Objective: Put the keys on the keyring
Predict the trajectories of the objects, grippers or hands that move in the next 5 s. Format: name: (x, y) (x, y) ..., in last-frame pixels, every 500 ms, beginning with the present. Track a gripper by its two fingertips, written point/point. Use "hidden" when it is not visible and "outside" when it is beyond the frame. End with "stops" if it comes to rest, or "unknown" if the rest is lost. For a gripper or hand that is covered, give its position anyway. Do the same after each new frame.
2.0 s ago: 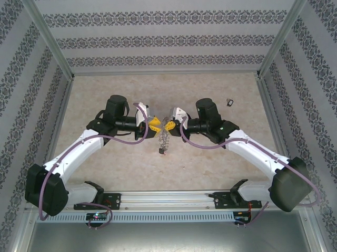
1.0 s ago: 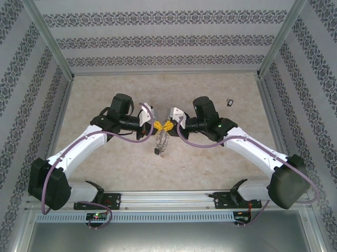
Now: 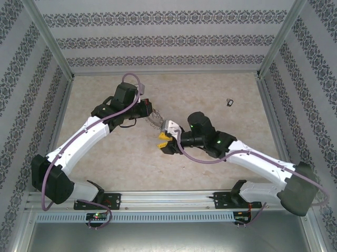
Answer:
large metal keyring with hanging keys: (155, 119) (150, 121) (149, 120) (149, 120) (149, 120) (148, 121) (147, 123) (149, 129) (154, 128) (161, 126) (167, 124)
robot's left gripper: (152, 108)/(152, 108) (147, 111)/(147, 111) (147, 111)/(147, 111) (149, 112)/(149, 112) (149, 112)/(149, 112) (149, 111)/(149, 111) (147, 113)/(147, 113) (147, 113)/(149, 109) (130, 113)/(145, 108) (144, 114)/(157, 125) (157, 119)/(168, 130)
robot's right gripper: (158, 146)/(159, 138) (152, 136)/(157, 128) (156, 126)/(162, 116) (153, 127)/(158, 117) (150, 123)/(154, 115) (149, 121)/(150, 118) (152, 120)/(152, 119) (154, 122)/(154, 122) (158, 116)/(158, 115) (163, 115)/(163, 114) (167, 115)/(167, 114)

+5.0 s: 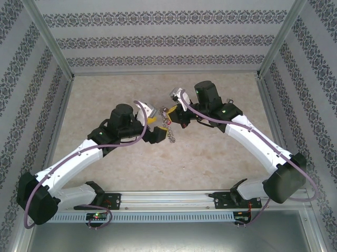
large metal keyring with hanging keys: (167, 124) (166, 122) (171, 124) (174, 127) (172, 124) (168, 114) (164, 108) (161, 111) (158, 115) (157, 118) (157, 120)
key with black tag: (230, 102) (230, 102) (230, 102) (230, 102) (230, 102) (230, 102) (230, 102) hidden (230, 102) (225, 111) (222, 123)
robot's left gripper: (157, 119)/(168, 130) (156, 123)/(167, 131) (162, 125)/(163, 127) (166, 130)/(167, 132) (164, 128)/(165, 130) (158, 115)/(159, 116) (153, 106)/(154, 108) (148, 112)/(149, 113) (145, 118)/(146, 119) (144, 123)/(145, 125) (145, 125)/(146, 126)
robot's right gripper: (167, 115)/(167, 114) (169, 115)/(169, 115) (174, 128)/(175, 128) (183, 140)/(184, 140) (184, 139)/(185, 139) (181, 147)/(185, 144) (207, 124)/(217, 122) (226, 103)/(235, 106) (226, 96)/(234, 98) (226, 106)/(230, 107) (211, 125)/(216, 126)

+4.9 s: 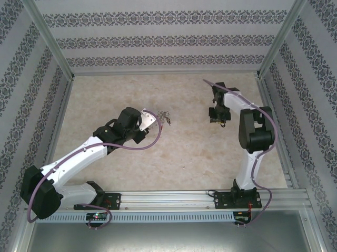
large metal keyring with hanging keys: (157, 120) (157, 121) (156, 121) (154, 124) (153, 124) (155, 129) (166, 138) (170, 141) (169, 140) (168, 136) (168, 136)
key with black tag: (222, 123) (222, 122) (222, 122) (219, 120) (213, 120) (209, 143) stops
robot's left gripper: (145, 125)/(146, 126) (146, 126)/(147, 128) (145, 126)/(146, 128) (143, 129)/(144, 131) (142, 130)/(143, 131) (145, 133)/(146, 135) (155, 140)/(156, 142) (159, 141)/(159, 143) (158, 140)/(159, 144) (153, 130)/(156, 140) (156, 134)/(157, 137)
robot's right gripper: (214, 122)/(219, 122) (215, 119)/(222, 119) (217, 122)/(223, 119) (221, 119)/(223, 118) (217, 120)/(217, 120) (211, 140)/(213, 139) (194, 130)/(200, 118) (180, 147)/(180, 133) (176, 142)/(176, 141) (179, 137)/(179, 136) (178, 139)/(178, 137)

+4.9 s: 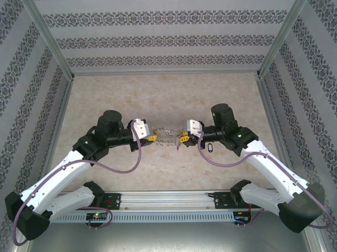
large metal keyring with hanging keys: (168, 137) (168, 136) (162, 134) (157, 134) (157, 137) (156, 140) (155, 143) stops
robot's left gripper: (155, 131)/(156, 137) (156, 137)/(156, 139) (149, 135)/(149, 136) (147, 136)/(147, 137) (147, 139)/(147, 141) (147, 141)/(147, 142) (147, 145)/(147, 146) stops
robot's right gripper: (178, 139)/(178, 137) (179, 141)/(179, 134) (185, 145)/(186, 132) (171, 142)/(172, 129) (161, 145)/(161, 132) (166, 151)/(165, 139) (167, 150)/(164, 140) (164, 149)/(162, 143) (161, 149)/(160, 145) (162, 153)/(161, 149) (161, 152)/(160, 149)

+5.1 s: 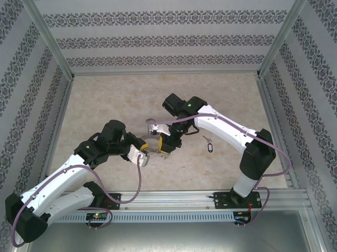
large metal keyring with hanging keys: (154, 145) (155, 145) (157, 145) (159, 145) (161, 144) (162, 145) (162, 146) (162, 144) (161, 148) stops
robot's left gripper: (147, 146)/(147, 147) (146, 146)/(146, 147) (149, 149)/(149, 150) (154, 150)/(153, 152) (151, 140)/(150, 150) (151, 136)/(151, 147) (157, 137)/(158, 142) (159, 138)/(160, 139) (157, 140)/(157, 140) (159, 142)/(159, 143) (160, 143)/(160, 143)
robot's right gripper: (161, 152)/(160, 149) (162, 149)/(162, 148) (166, 148)/(166, 148) (169, 146)/(169, 146) (166, 142)/(166, 142) (165, 137)/(165, 137) (161, 139)/(161, 139) (161, 138)/(161, 137) (164, 143)/(166, 137) (163, 146)/(163, 140) (161, 144)/(161, 144)

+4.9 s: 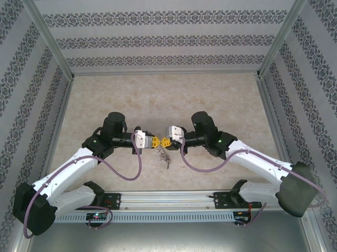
large metal keyring with hanging keys: (162, 150) (166, 146) (167, 144) stops
robot's left gripper: (160, 143)/(160, 143) (160, 139)/(160, 144) (159, 135)/(160, 138) (161, 135)/(161, 139) (163, 138)/(163, 138) (164, 141)/(164, 141) (165, 141)/(165, 141) (165, 143)/(165, 143) (165, 142)/(165, 142) (164, 142)/(164, 142) (164, 139)/(164, 139)
robot's right gripper: (161, 144)/(161, 144) (163, 141)/(163, 140) (165, 138)/(165, 137) (165, 137)/(165, 136) (165, 138)/(165, 137) (174, 144)/(174, 138) (169, 144)/(169, 141) (167, 145)/(167, 141) (167, 144)/(166, 140) stops

